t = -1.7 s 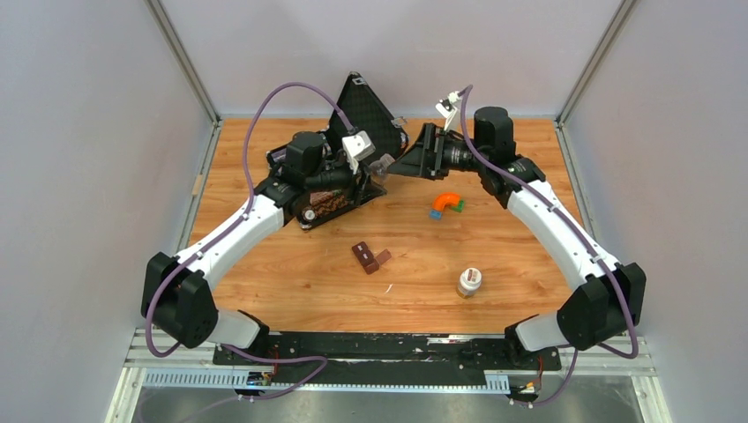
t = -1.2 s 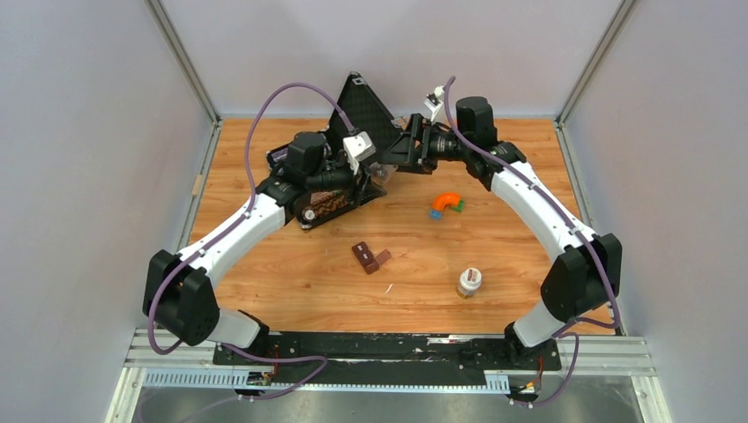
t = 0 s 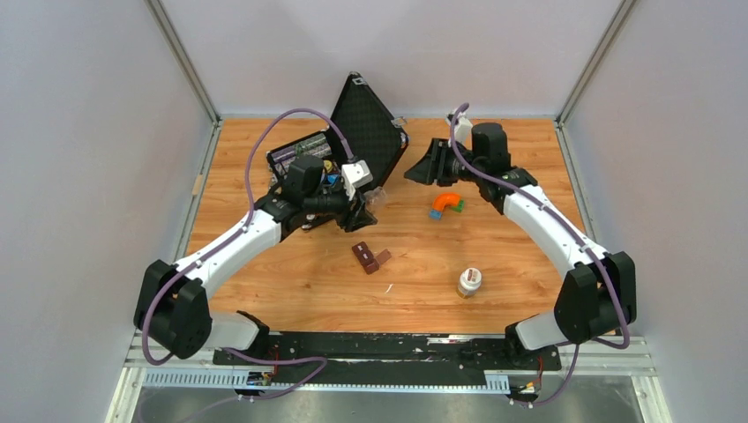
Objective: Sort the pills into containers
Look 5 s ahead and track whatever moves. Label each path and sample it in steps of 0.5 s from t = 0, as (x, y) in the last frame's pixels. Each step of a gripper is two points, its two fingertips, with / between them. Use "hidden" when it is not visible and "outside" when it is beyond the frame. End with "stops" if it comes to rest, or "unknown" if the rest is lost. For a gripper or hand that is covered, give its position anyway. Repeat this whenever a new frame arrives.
clear pill bottle: (375, 200) (356, 225) (352, 237) (354, 245) (355, 246) (355, 245) (356, 246) (360, 248) (365, 250) (375, 254) (397, 254)
brown pill organizer: (369, 257) (369, 257) (369, 257) (369, 257) (369, 257) (369, 257) (371, 257) (378, 255) (388, 254) (391, 254) (396, 254)
robot's left gripper: (370, 206)/(377, 221) (347, 230)/(357, 245) (339, 246)/(351, 258) (346, 255)/(358, 266) (348, 253)/(360, 264) (347, 252)/(359, 263) (348, 253)/(359, 265) (349, 253)/(360, 265) (355, 259)/(366, 270) (362, 265)/(373, 277) (367, 261)/(378, 276)
robot's right gripper: (406, 175)/(415, 175) (394, 217)/(406, 215) (401, 229)/(415, 227) (392, 230)/(421, 226) (382, 250)/(399, 249) (383, 254)/(389, 254) (383, 252)/(384, 252) (397, 244)/(399, 244) (402, 249)/(404, 250) (395, 245)/(414, 249) (413, 228)/(439, 234)

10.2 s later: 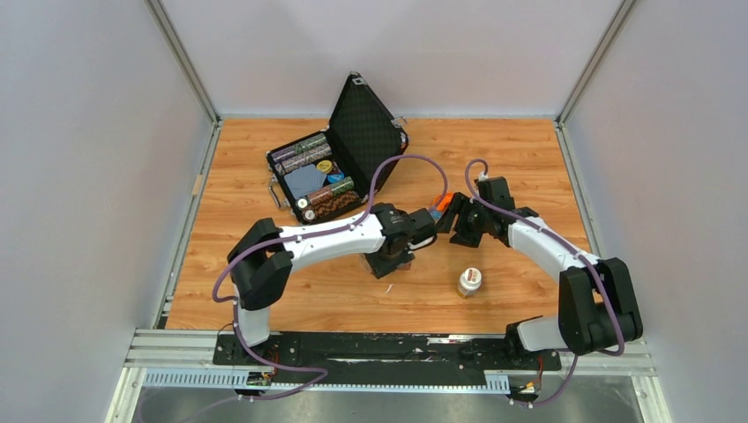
clear pill bottle: (374, 259) hidden (367, 158) (365, 146) (357, 137) (337, 151) (324, 164) (340, 177) (365, 197) (370, 205) (369, 207)
robot's left gripper: (364, 254)/(374, 271) (362, 225)/(376, 240) (363, 173)/(379, 185) (375, 141)/(390, 156) (359, 133)/(377, 144) (333, 148)/(352, 159) (326, 156)/(345, 166) (344, 172)/(360, 185) (370, 193)/(379, 212) (374, 195)/(382, 215) (374, 199)/(382, 218)
robot's right gripper: (433, 230)/(450, 239) (431, 227)/(448, 236) (430, 221)/(448, 230) (412, 219)/(436, 224) (398, 223)/(426, 220) (402, 229)/(425, 227) (403, 230)/(417, 229) (414, 208)/(428, 208) (406, 179)/(416, 177) (384, 197)/(395, 192) (380, 200)/(391, 195)

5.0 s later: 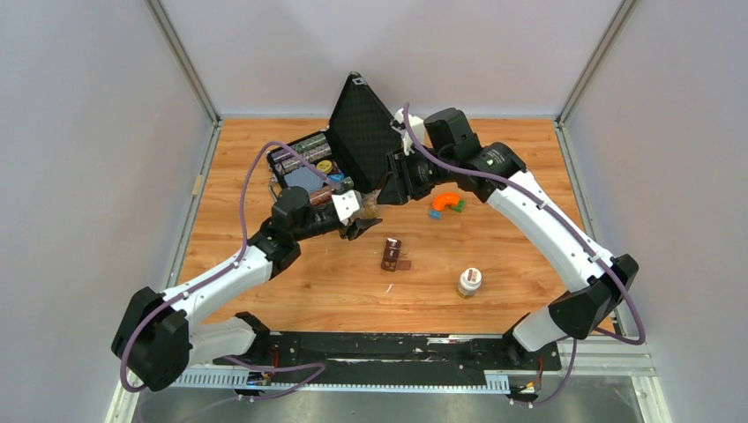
small round bottle cap: hidden hidden hidden hidden hidden (383, 193) (382, 198) (381, 210) (381, 211) (380, 205) (381, 203)
robot's left gripper: (374, 199)/(382, 219) (375, 201)/(382, 220) (376, 201)/(383, 220) (375, 202)/(382, 220) (375, 191)/(384, 209) (380, 192)/(389, 211) (378, 196)/(387, 215) (381, 212)/(387, 232) (384, 211)/(389, 231) (380, 205)/(387, 224) (376, 197)/(385, 215)
robot's right gripper: (380, 200)/(391, 195) (379, 201)/(391, 196) (378, 203)/(389, 198) (376, 202)/(389, 200) (372, 190)/(386, 191) (363, 198)/(386, 200) (371, 187)/(403, 181) (386, 210)/(404, 194) (384, 212)/(395, 202) (379, 202)/(392, 201) (365, 186)/(398, 191)

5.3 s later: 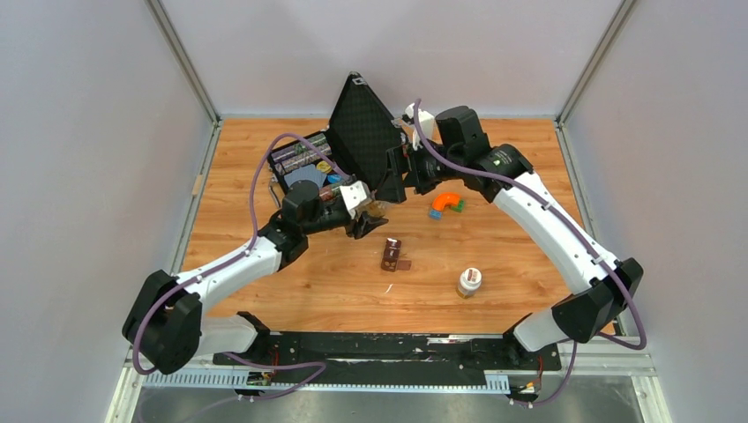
robot's left gripper: (381, 202)/(388, 220) (387, 210)/(391, 230) (383, 201)/(389, 219) (380, 192)/(388, 210) (386, 209)/(391, 228) (390, 213)/(392, 233) (389, 212)/(392, 232) (382, 198)/(389, 216) (384, 196)/(391, 214) (389, 214)/(392, 234) (391, 215)/(392, 235)
robot's right gripper: (377, 196)/(402, 184) (386, 215)/(401, 201) (380, 202)/(392, 200) (371, 186)/(402, 185) (392, 207)/(409, 184) (391, 215)/(402, 198) (391, 211)/(396, 204) (381, 191)/(393, 192) (379, 183)/(408, 179) (391, 214)/(407, 192) (389, 218)/(397, 206)

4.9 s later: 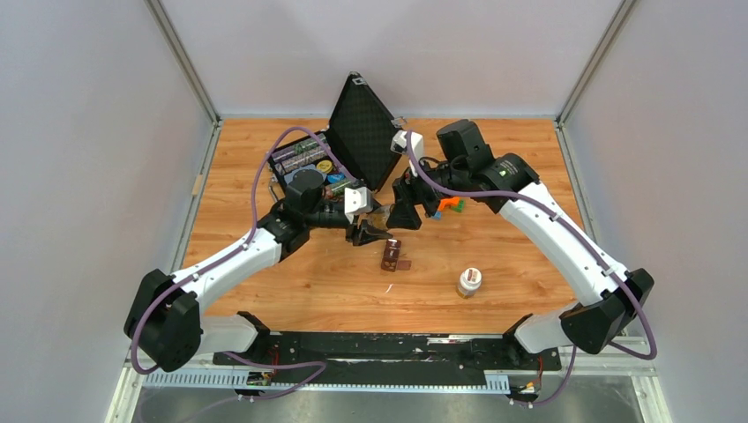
clear pill bottle: (378, 217) (374, 210) (377, 202) (377, 208) (375, 214) (375, 216) (374, 202) (381, 202) (377, 210) (376, 209) (378, 202)
small round bottle cap: (388, 214) (383, 204) (386, 195) (385, 202) (385, 211) (386, 211) (382, 195) (389, 198) (385, 206) (385, 204) (385, 195)
robot's left gripper: (392, 216)/(393, 236) (384, 204)/(388, 224) (379, 192)/(387, 211) (385, 203)/(390, 223) (389, 212)/(391, 232) (389, 214)/(391, 234) (380, 197)/(387, 215) (384, 202)/(388, 220) (392, 211)/(391, 230) (391, 209)/(392, 227) (381, 193)/(388, 210)
robot's right gripper: (388, 224)/(400, 205) (378, 203)/(390, 199) (371, 185)/(404, 192) (382, 214)/(407, 195) (384, 223)/(403, 201) (389, 218)/(397, 208) (379, 190)/(393, 192) (392, 176)/(417, 175) (390, 212)/(401, 200) (387, 206)/(397, 199) (375, 181)/(404, 187)

